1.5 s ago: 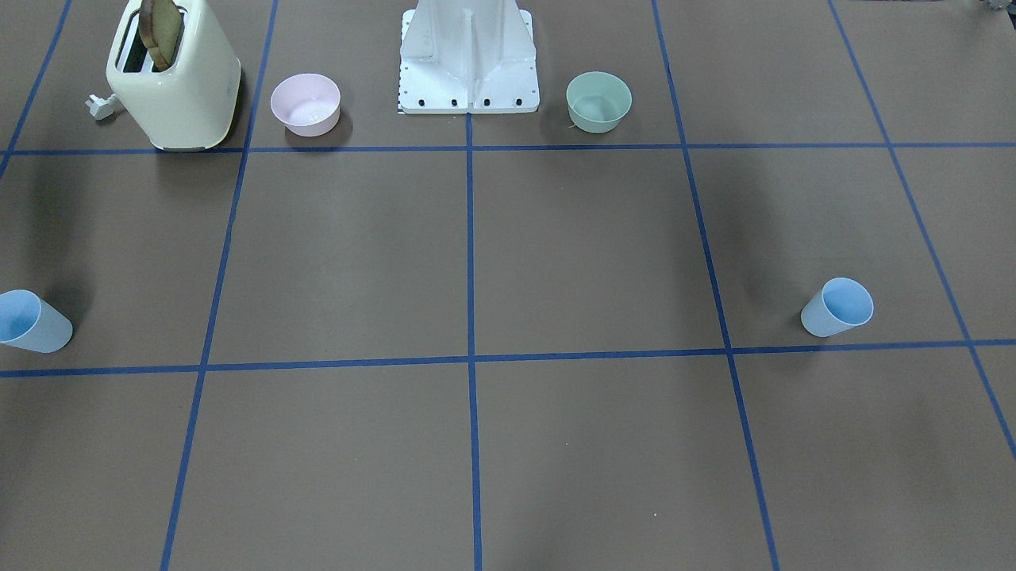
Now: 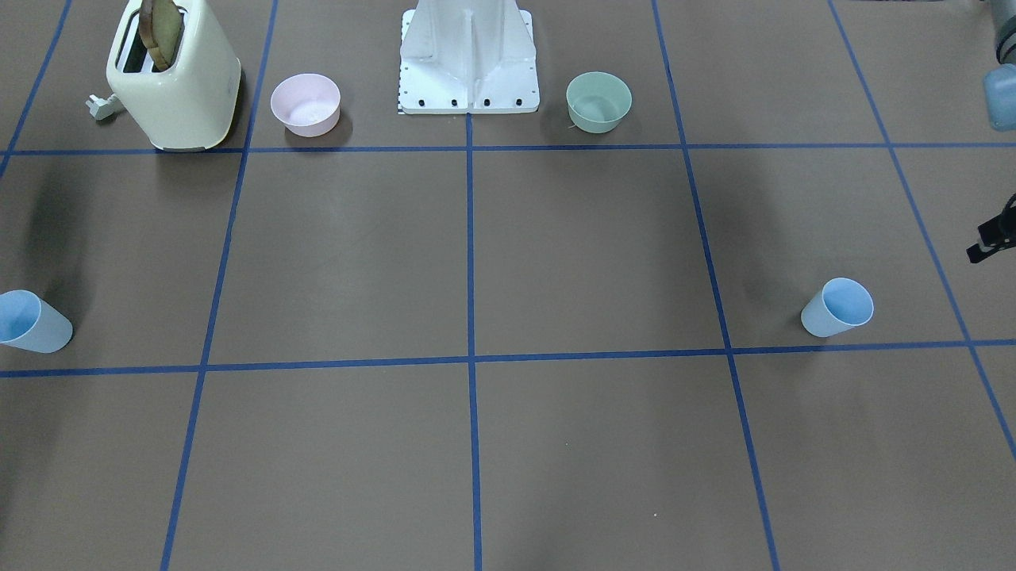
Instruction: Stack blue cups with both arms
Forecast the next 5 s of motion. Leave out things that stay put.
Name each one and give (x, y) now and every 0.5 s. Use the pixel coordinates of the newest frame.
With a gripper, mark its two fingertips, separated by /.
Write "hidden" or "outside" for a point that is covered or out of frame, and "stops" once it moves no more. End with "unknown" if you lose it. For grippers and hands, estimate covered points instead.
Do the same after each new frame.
robot's left gripper: outside/(969, 258) (960, 274)/(904, 270) (929, 289)/(874, 287) (918, 293)/(864, 291) (912, 299)/(860, 296) (901, 300)/(849, 296) (899, 300)/(847, 296) (892, 300)/(847, 296) (872, 298)/(840, 296) (852, 297)/(850, 297) (847, 292)/(846, 292)
robot's right gripper: outside outside outside outside outside outside (5, 313)/outside stops

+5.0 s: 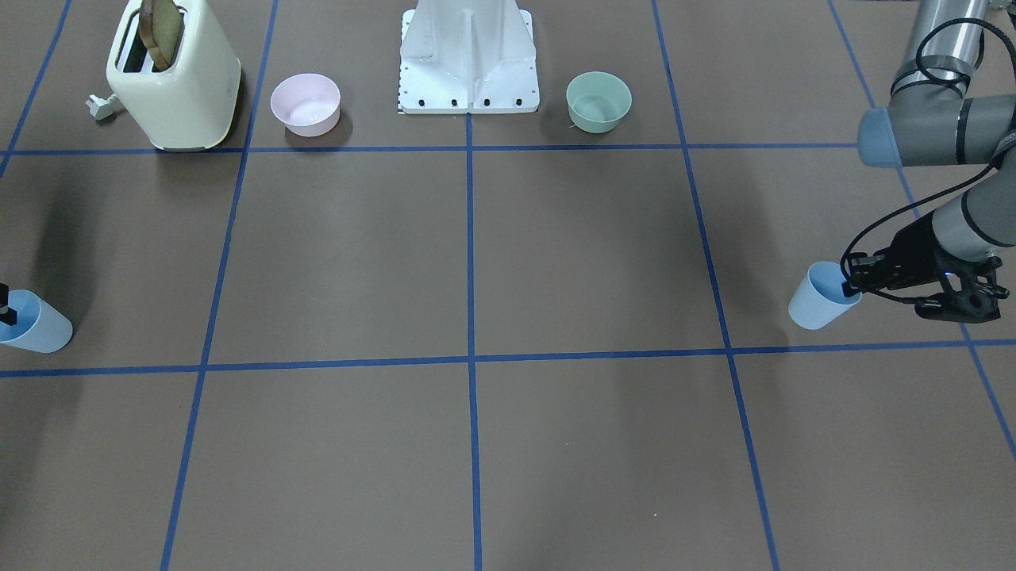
light blue cup: (824, 295) (744, 294) (664, 294) (588, 312) (532, 311) (500, 303) (476, 295) (475, 297) stops
robot's left gripper: (847, 292)/(845, 292) (808, 287)/(806, 287) (692, 281)/(690, 281) (607, 297)/(606, 297) (554, 304)/(553, 304) (514, 293)/(512, 293) (501, 287)/(500, 287) (498, 289)/(496, 288) (500, 290)/(487, 289) (520, 294)/(473, 289) (577, 304)/(519, 299)

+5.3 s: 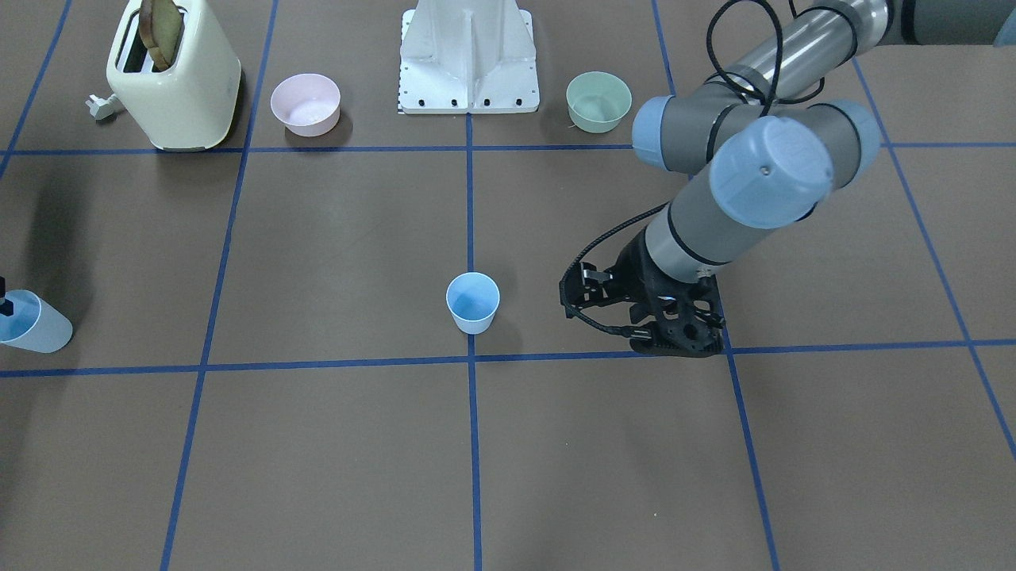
light blue cup: (30, 322) (32, 323) (33, 325) (44, 340) (102, 334) (219, 306) (358, 270) (414, 265) (444, 270) (473, 275) (473, 279)
robot's left gripper: (629, 316)/(570, 310) (700, 321)/(641, 314) (744, 323)/(684, 315) (807, 325)/(746, 316) (936, 324)/(869, 310) (1004, 321)/(934, 308) outside/(958, 302) stops
robot's right gripper: (8, 302)/outside (9, 312)/outside outside (8, 339)/(6, 340) (53, 341)/(50, 342) (198, 309)/(195, 309) (332, 272)/(330, 272) (405, 247)/(403, 248) (432, 265)/(430, 265) (447, 273)/(444, 274) (447, 279)/(445, 280)

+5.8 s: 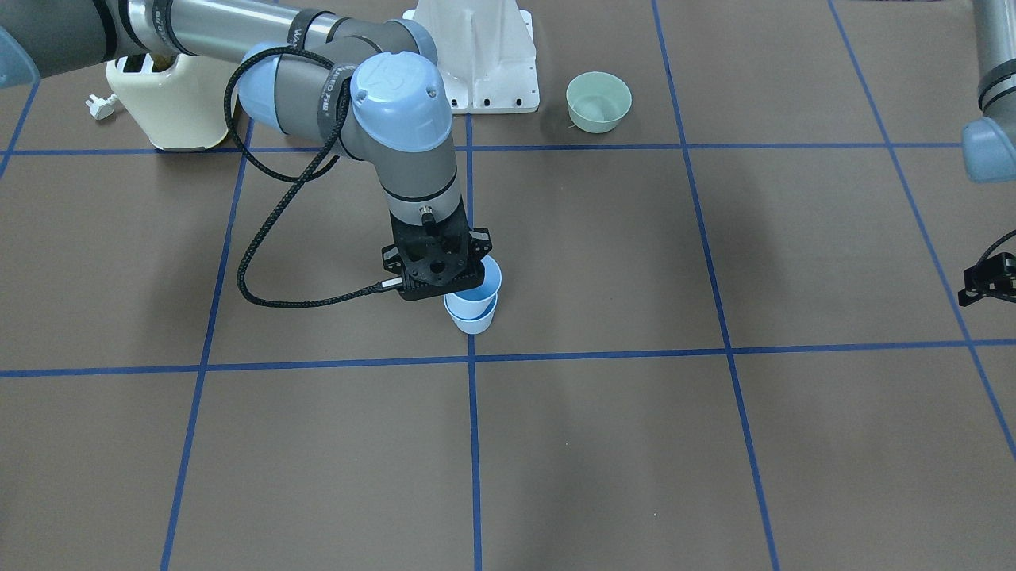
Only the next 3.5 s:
robot's left gripper: outside/(963, 300) outside/(963, 301) outside/(968, 302) outside/(991, 301) outside outside outside outside
robot's right gripper: (448, 282)/(442, 283) (466, 275)/(426, 283) (466, 287)/(400, 302) (349, 354)/(278, 371) (144, 391)/(62, 406) outside outside outside

